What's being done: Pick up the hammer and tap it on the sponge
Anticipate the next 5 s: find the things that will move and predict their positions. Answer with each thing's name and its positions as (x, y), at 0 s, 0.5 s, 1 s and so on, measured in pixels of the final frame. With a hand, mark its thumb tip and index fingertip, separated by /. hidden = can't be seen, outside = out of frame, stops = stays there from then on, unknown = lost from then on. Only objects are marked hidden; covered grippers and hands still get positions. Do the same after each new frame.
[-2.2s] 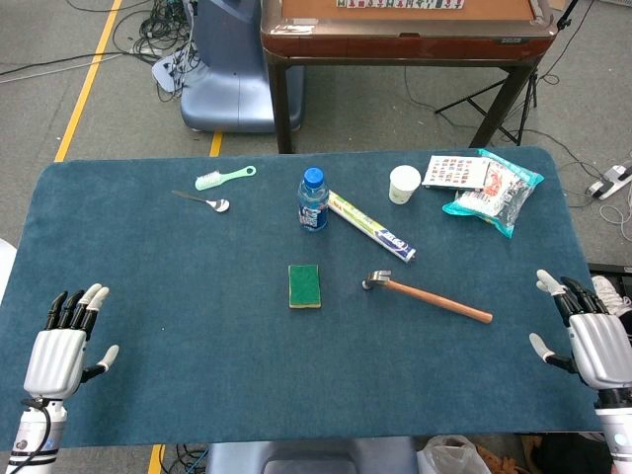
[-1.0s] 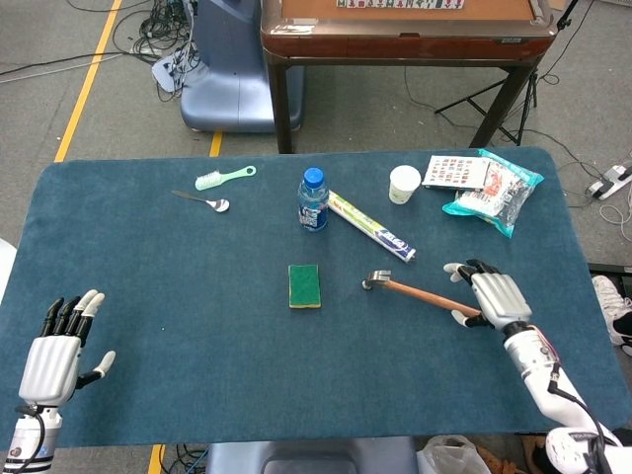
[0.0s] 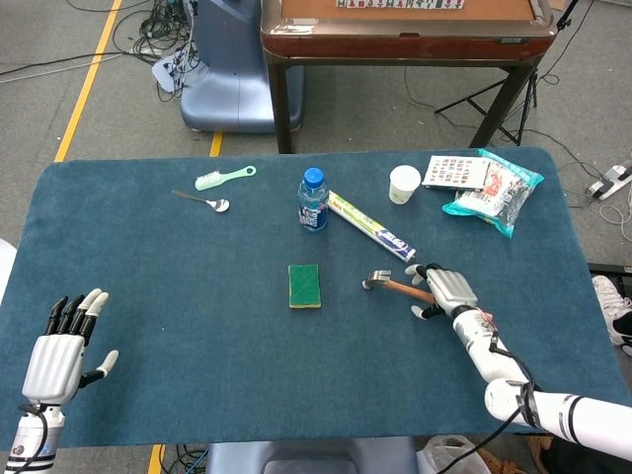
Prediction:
wooden-handled claw hammer: (424, 295) (424, 295) (424, 295) (424, 295) (424, 296) (424, 295) (424, 294) (423, 288) (420, 280) (413, 276) (408, 273)
right robot hand: (413, 308)/(406, 272) (410, 306)/(403, 280) (410, 304)/(402, 282) (409, 300)/(401, 284) (410, 298)/(403, 285) (412, 297)/(406, 285) (413, 295)/(407, 284) (409, 290)/(402, 281) (402, 285)/(394, 276) (396, 282)/(386, 273) (390, 279)/(380, 270)

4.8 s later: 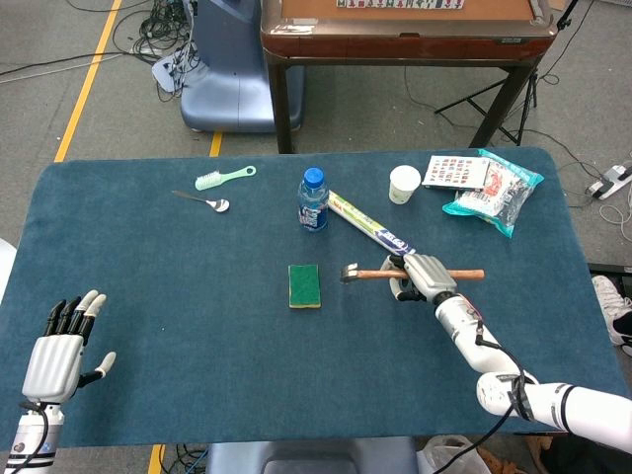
wooden-handled claw hammer: (410, 274) (405, 273) (391, 273) (379, 275) (373, 279) (372, 271) (370, 279) (373, 267) (384, 266) (379, 275) (373, 279)
left robot hand: (114, 354)/(104, 295) (111, 354)/(101, 295) (107, 355)/(95, 297) (102, 357)/(90, 298) (102, 357)/(89, 299) (102, 357)/(89, 299) (99, 359)/(86, 301) (103, 357)/(90, 299) (105, 357)/(93, 298) (105, 358)/(92, 300) (100, 360)/(86, 303)
right robot hand: (392, 279)/(382, 272) (387, 277)/(377, 269) (373, 278)/(363, 269) (362, 281)/(351, 272) (357, 284)/(348, 276) (355, 276)/(345, 267) (354, 284)/(343, 276) (357, 272)/(346, 262) (366, 271)/(355, 261) (362, 279)/(352, 270) (355, 284)/(344, 275)

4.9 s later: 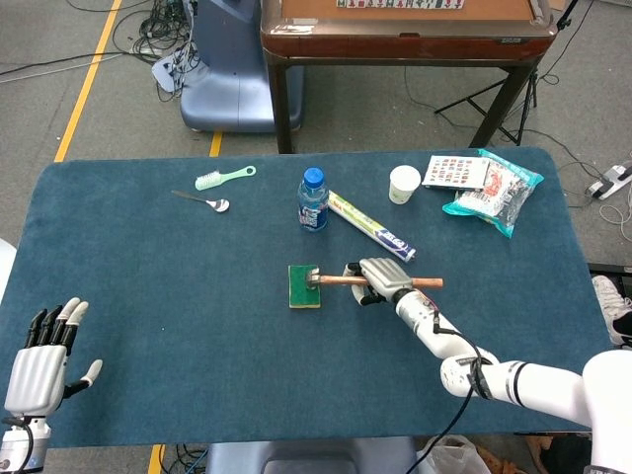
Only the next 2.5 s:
wooden-handled claw hammer: (372, 280) (375, 273) (397, 274) (404, 280) (405, 285) (401, 286)
left robot hand: (100, 360)/(86, 303) (100, 360)/(86, 302) (107, 358)/(95, 299) (110, 359)/(99, 300) stops
right robot hand: (354, 285)/(344, 276) (357, 276)/(346, 268) (376, 276)/(366, 267) (383, 280)/(374, 272) (389, 286)/(379, 259) (391, 289)/(381, 235)

